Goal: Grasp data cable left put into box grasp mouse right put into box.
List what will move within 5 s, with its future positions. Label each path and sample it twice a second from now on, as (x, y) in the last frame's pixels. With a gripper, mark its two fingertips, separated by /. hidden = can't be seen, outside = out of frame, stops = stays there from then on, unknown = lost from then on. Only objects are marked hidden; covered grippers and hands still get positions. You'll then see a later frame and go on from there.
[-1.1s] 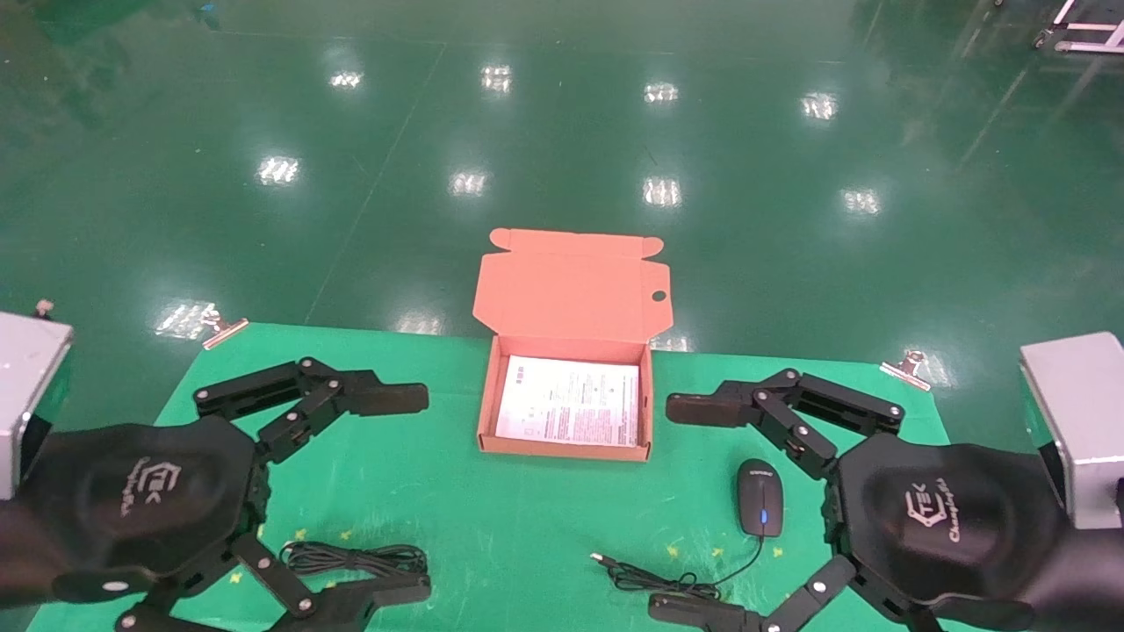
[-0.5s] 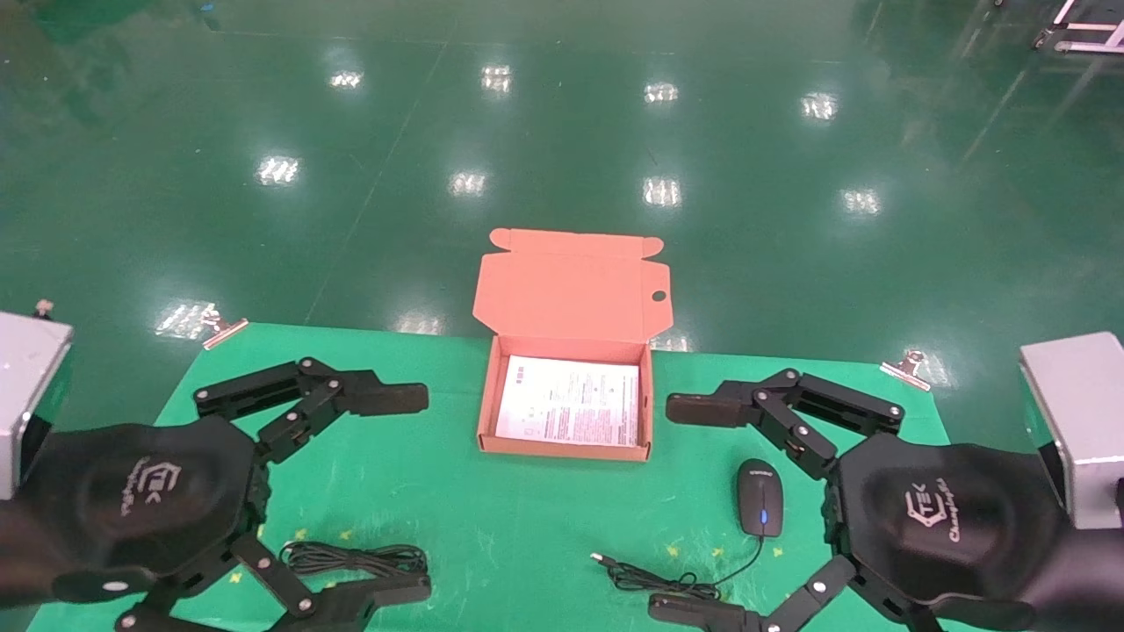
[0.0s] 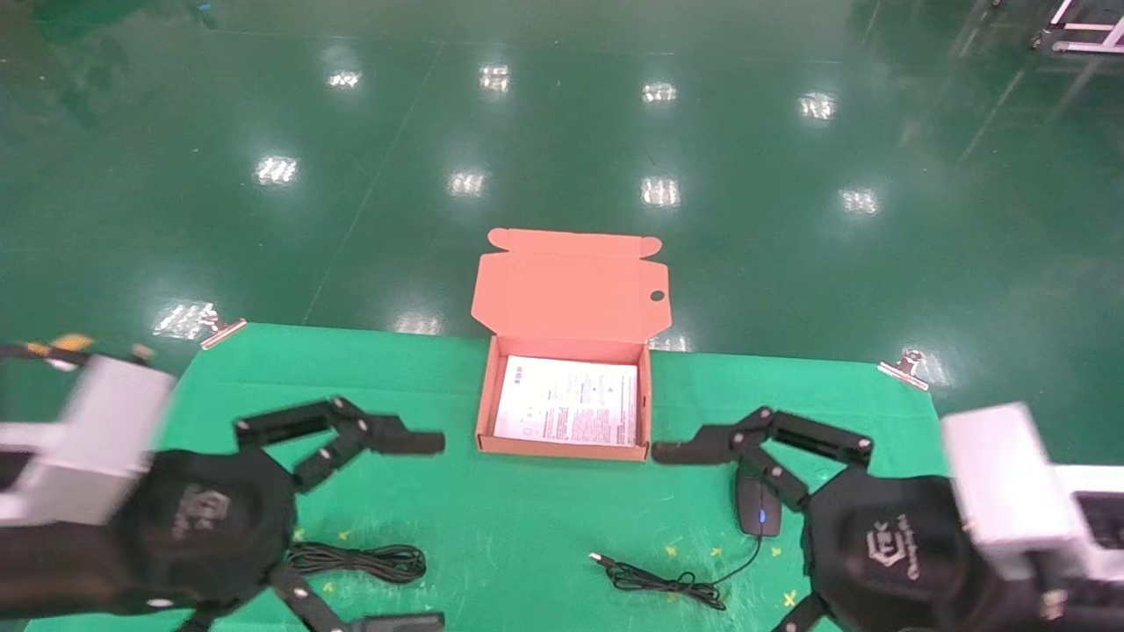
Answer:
black coiled data cable: (353, 560) (353, 560) (353, 560) (353, 560) (353, 560) (353, 560) (354, 560) (355, 559) (356, 547) (355, 482) (399, 304)
black wired mouse: (759, 499) (759, 499) (759, 499) (759, 499) (759, 499) (759, 499) (759, 499) (759, 499) (760, 494) (766, 449) (678, 298)
robot's left gripper: (431, 609)/(436, 469) outside/(420, 530) (344, 617)/(374, 531) (332, 611)/(354, 534) (342, 604)/(352, 533) (337, 595)/(344, 527) (340, 589)/(346, 532) (345, 577)/(348, 547) (346, 566)/(347, 555) (350, 480)/(350, 472) (389, 306)/(388, 298)
robot's right gripper: (670, 625)/(671, 477) outside/(667, 542) outside/(709, 566) outside/(713, 580) outside/(697, 571) outside/(693, 560) (712, 627)/(693, 564) (704, 614)/(693, 578) (700, 598)/(696, 587) (733, 452)/(732, 447) (674, 228)/(674, 222)

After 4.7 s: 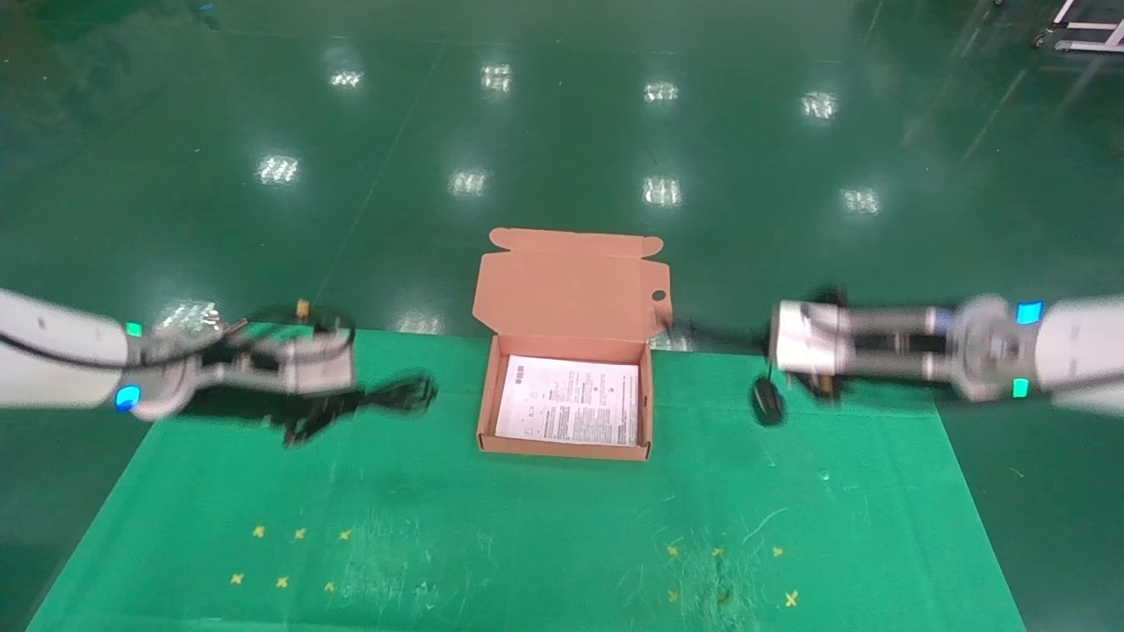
black coiled data cable: (367, 400) (420, 241) (413, 214) (340, 250) (298, 272) (308, 276) (349, 294) (410, 317) (533, 354) (564, 373) (566, 375)
black wired mouse: (767, 400) (618, 230) (595, 262) (580, 322) (554, 370) (524, 393) (536, 394) stops
robot's left gripper: (364, 406)/(364, 397) (397, 262)/(395, 253) (381, 235)/(379, 227) (311, 275)/(309, 267) (274, 288)/(272, 280) (274, 289)/(272, 281) (285, 293)/(284, 285) (394, 326)/(394, 318) (514, 365)/(514, 358) (541, 378)/(541, 371) (538, 359)/(538, 342)
robot's right gripper: (732, 352)/(732, 347) (628, 176)/(629, 170) (582, 158)/(582, 153) (564, 231)/(564, 226) (528, 304)/(529, 299) (553, 354)/(554, 350) (574, 363)/(575, 358) (617, 363)/(622, 345) (699, 357)/(713, 312) (716, 369)/(736, 305) (718, 328)/(741, 259)

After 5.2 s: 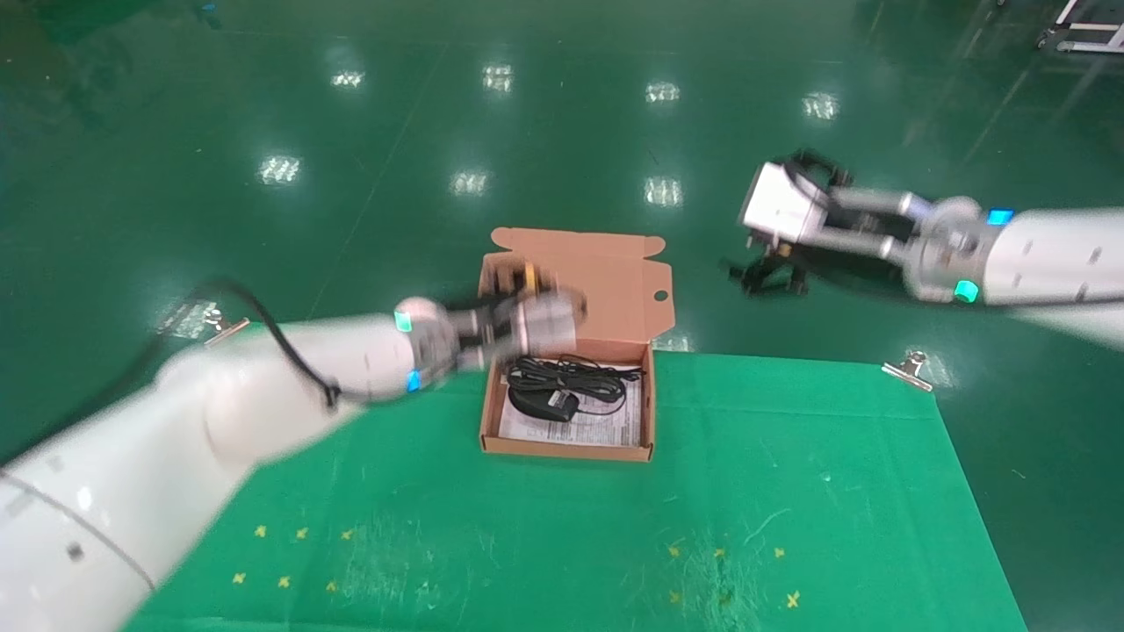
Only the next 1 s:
robot's left gripper: (537, 329)/(535, 302) (523, 333)/(509, 283) (518, 392)/(491, 331)
robot's right gripper: (724, 282)/(749, 211) (713, 288)/(742, 217) (671, 364)/(702, 294)

